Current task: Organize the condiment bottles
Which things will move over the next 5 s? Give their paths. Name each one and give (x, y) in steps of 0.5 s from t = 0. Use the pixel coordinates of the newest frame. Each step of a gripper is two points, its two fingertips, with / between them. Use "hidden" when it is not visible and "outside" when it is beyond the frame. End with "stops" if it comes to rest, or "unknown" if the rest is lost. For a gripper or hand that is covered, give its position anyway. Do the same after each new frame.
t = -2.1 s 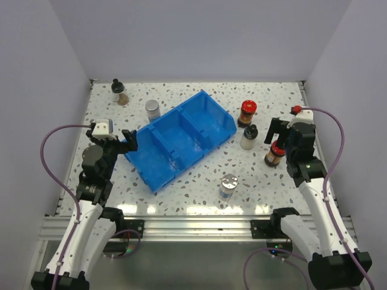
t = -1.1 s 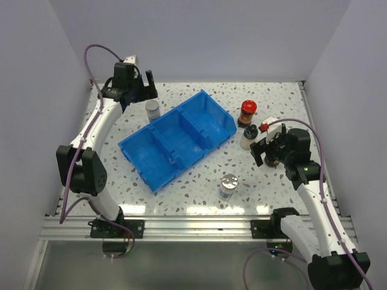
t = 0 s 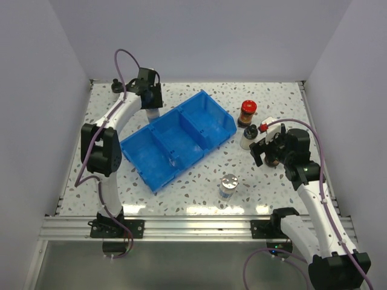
silver-lid shaker with blue label: (153, 112) (150, 104) (165, 102) (172, 114) (171, 127) stops
silver-lid shaker with blue label: (227, 187) (227, 187) (227, 187) (227, 187) (227, 187) (227, 187) (227, 187) (227, 187) (227, 187) (221, 173) (205, 142)
robot's left gripper: (146, 107)/(159, 106) (132, 86)/(147, 85) (155, 89)/(169, 90) (167, 107)/(180, 109) (166, 118)/(178, 120) (163, 116)/(180, 120) (153, 108)/(174, 113) (114, 132)/(139, 134) (104, 137)/(130, 137) stops
robot's right gripper: (251, 152)/(269, 139) (251, 152)/(270, 139) (251, 152)/(269, 139) (251, 152)/(269, 139) (251, 152)/(269, 139) (251, 152)/(269, 139) (244, 163)/(257, 145) (242, 191)/(237, 168) (231, 193)/(225, 171) (227, 191)/(223, 177) (207, 142)/(208, 126)

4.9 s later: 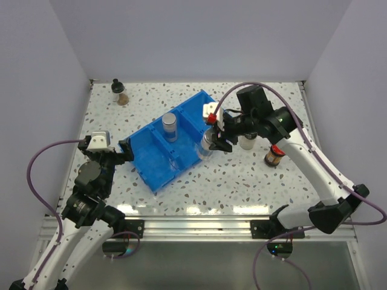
silver-lid shaker with blue label: (208, 144) (189, 131) (184, 135) (181, 139) stops
black-cap bottle of brown spice: (120, 92) (120, 92) (120, 92) (120, 92) (120, 92) (120, 92) (120, 92) (120, 93) (117, 93) (118, 100) (139, 127)
robot's left gripper: (103, 139)/(128, 137) (103, 139)/(128, 137) (103, 139)/(128, 138) (110, 138)/(134, 135) (103, 109)/(123, 101) (105, 95)/(123, 88) (110, 92)/(127, 86) (113, 90)/(124, 86) (110, 96)/(122, 92) (102, 95)/(116, 91) (130, 123)/(143, 123)
robot's right gripper: (210, 147)/(210, 131) (186, 131)/(191, 119) (176, 142)/(183, 124) (194, 140)/(201, 117) (223, 163)/(230, 143) (225, 161)/(233, 139) (225, 161)/(233, 140) (225, 162)/(233, 141) (226, 161)/(234, 140) (228, 161)/(237, 140) (232, 158)/(241, 138)

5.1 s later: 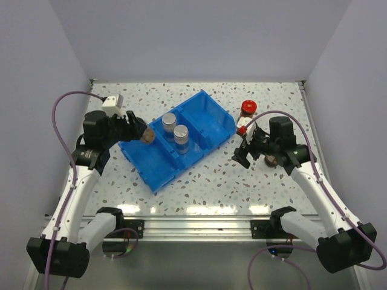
black-cap bottle of brown spice: (142, 131) (144, 150) stops
black-cap bottle of white powder: (249, 137) (249, 137) (249, 137) (249, 137) (249, 137) (249, 139) (240, 141) (195, 152) (161, 164) stops
robot's left gripper: (132, 126)/(145, 126) (135, 144)/(148, 144) (134, 142)/(150, 143) (121, 132)/(143, 134) (103, 136)/(127, 135) (102, 137)/(127, 135) (101, 137)/(126, 135) (94, 138)/(119, 135) (82, 142)/(108, 135) stops
robot's right gripper: (232, 157)/(242, 138) (235, 157)/(245, 137) (237, 156)/(247, 136) (247, 140)/(264, 125) (243, 140)/(261, 132) (242, 136)/(257, 130) (239, 140)/(249, 132) (190, 157)/(191, 142) (159, 167)/(160, 153) (158, 171)/(159, 153) (169, 152)/(171, 127)

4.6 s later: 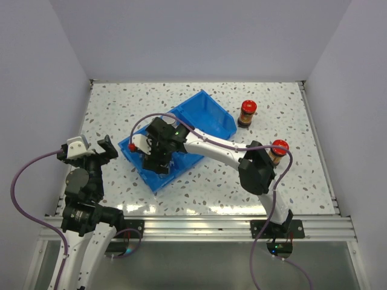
red-lid sauce jar: (247, 114) (247, 114) (247, 114) (247, 114) (247, 113) (245, 103) (221, 100) (206, 107) (204, 113) stops
robot's left gripper: (81, 143)/(106, 135) (83, 142)/(109, 135) (88, 141)/(113, 135) (89, 141)/(115, 135) (89, 141)/(115, 135) (89, 141)/(115, 135) (89, 141)/(115, 135) (90, 140)/(115, 135) (90, 140)/(115, 135) (91, 140)/(117, 136) (95, 139)/(120, 136)
robot's right gripper: (158, 172)/(159, 152) (190, 126)/(199, 102) (240, 107)/(261, 101) (238, 108)/(257, 105) (240, 109)/(254, 106) (240, 95)/(255, 92) (206, 89)/(221, 82) (197, 104)/(209, 97) (193, 109)/(206, 101) (201, 107)/(216, 91) (261, 138)/(282, 129)

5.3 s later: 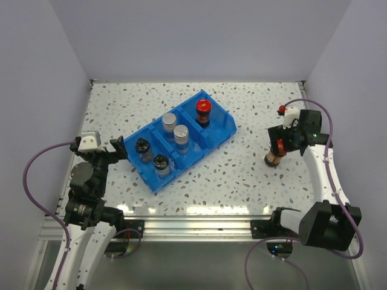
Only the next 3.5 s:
red-lid sauce jar: (276, 153) (273, 150) (257, 134) (223, 123) (215, 127) stops
robot's right gripper: (272, 148)/(293, 142) (270, 151)/(283, 147) (251, 133)/(264, 125) (217, 123)/(227, 113) (209, 128)/(218, 119) (210, 122)/(224, 107) (267, 122)/(292, 119) (278, 128)/(305, 130)

